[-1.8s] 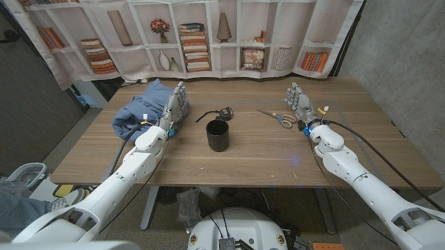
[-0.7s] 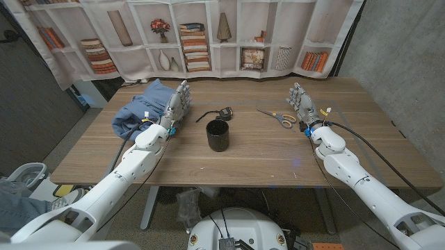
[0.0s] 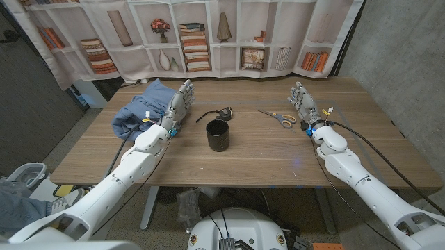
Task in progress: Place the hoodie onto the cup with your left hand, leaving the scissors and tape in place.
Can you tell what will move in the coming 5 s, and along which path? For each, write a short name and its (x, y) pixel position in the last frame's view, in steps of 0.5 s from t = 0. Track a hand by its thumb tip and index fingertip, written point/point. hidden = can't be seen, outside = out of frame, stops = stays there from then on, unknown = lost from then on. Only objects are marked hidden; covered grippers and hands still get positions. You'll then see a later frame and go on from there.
left robot hand: (184, 86)/(189, 80) (186, 88)/(192, 82) (189, 91)/(194, 84) (189, 92)/(194, 86) (186, 93)/(191, 87) (183, 93)/(187, 87) (175, 92)/(179, 87) (166, 89)/(171, 84) (159, 85)/(165, 80) (156, 85)/(161, 79) (153, 85)/(159, 78)

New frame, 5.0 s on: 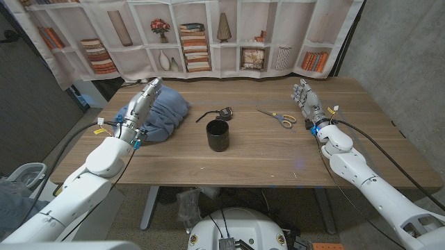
left robot hand: (153, 85)/(159, 78) (152, 83)/(154, 76) (152, 78)/(150, 73) (148, 77)/(145, 72) (149, 79)/(141, 72) (150, 81)/(138, 73) (153, 83)/(137, 73) (157, 84)/(138, 71) (161, 84)/(142, 70) (163, 86)/(143, 71) (164, 89)/(144, 72)

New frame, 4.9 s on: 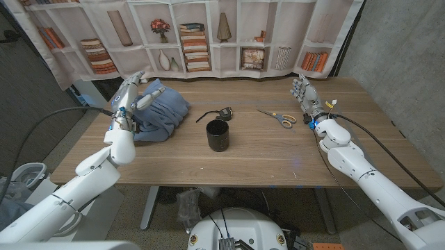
left robot hand: (164, 89)/(144, 72) (165, 90)/(145, 72) (166, 91)/(147, 72) (166, 95)/(147, 74) (166, 98)/(147, 77) (165, 101)/(146, 79) (166, 103)/(146, 82) (167, 105)/(146, 86) (168, 108)/(146, 89) (169, 110)/(147, 93) (169, 112)/(148, 96)

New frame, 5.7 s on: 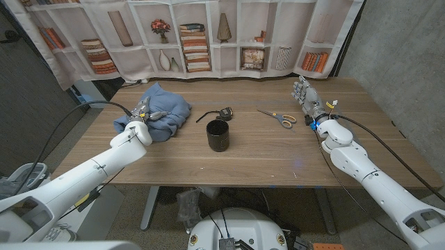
robot's left hand: (161, 111) (164, 115) (166, 119) (167, 120) (168, 119) (168, 119) (171, 119) (171, 117) (169, 114) (167, 111) (167, 108)

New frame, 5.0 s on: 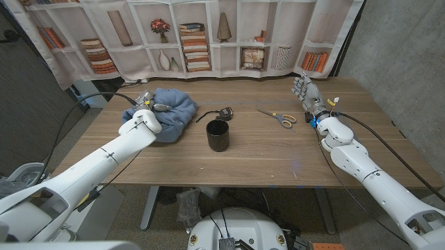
blue hoodie: (161, 115) (161, 113) (161, 110) (161, 108) (161, 105) (161, 103) (162, 100) (164, 95) (165, 91) (165, 89) (167, 87)
left robot hand: (172, 108)/(154, 94) (172, 105)/(155, 90) (172, 101)/(155, 86) (172, 98)/(155, 82) (172, 95)/(155, 78) (172, 92)/(155, 74) (173, 88)/(155, 70) (174, 83)/(156, 65) (174, 79)/(155, 61) (174, 76)/(155, 58) (176, 74)/(158, 55)
right robot hand: (307, 78)/(302, 72) (308, 77)/(304, 71) (309, 77)/(306, 71) (311, 76)/(307, 70) (312, 77)/(307, 71) (312, 77)/(308, 71) (313, 77)/(310, 71) (315, 77)/(311, 71) stops

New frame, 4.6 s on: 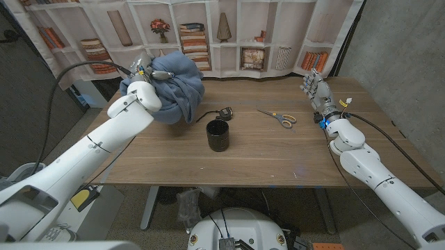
blue hoodie: (165, 88) (168, 87) (171, 86) (175, 84) (181, 82) (187, 80) (192, 81) (197, 82) (202, 84) (205, 86) (210, 88)
left robot hand: (174, 75)/(154, 57) (177, 74)/(158, 54) (180, 73)/(162, 51) (183, 72)/(167, 48) (188, 70)/(172, 46) (192, 70)/(177, 45) (196, 71)/(181, 45) (200, 72)/(186, 46) (203, 73)/(191, 47) (206, 74)/(194, 48) (210, 76)/(198, 49)

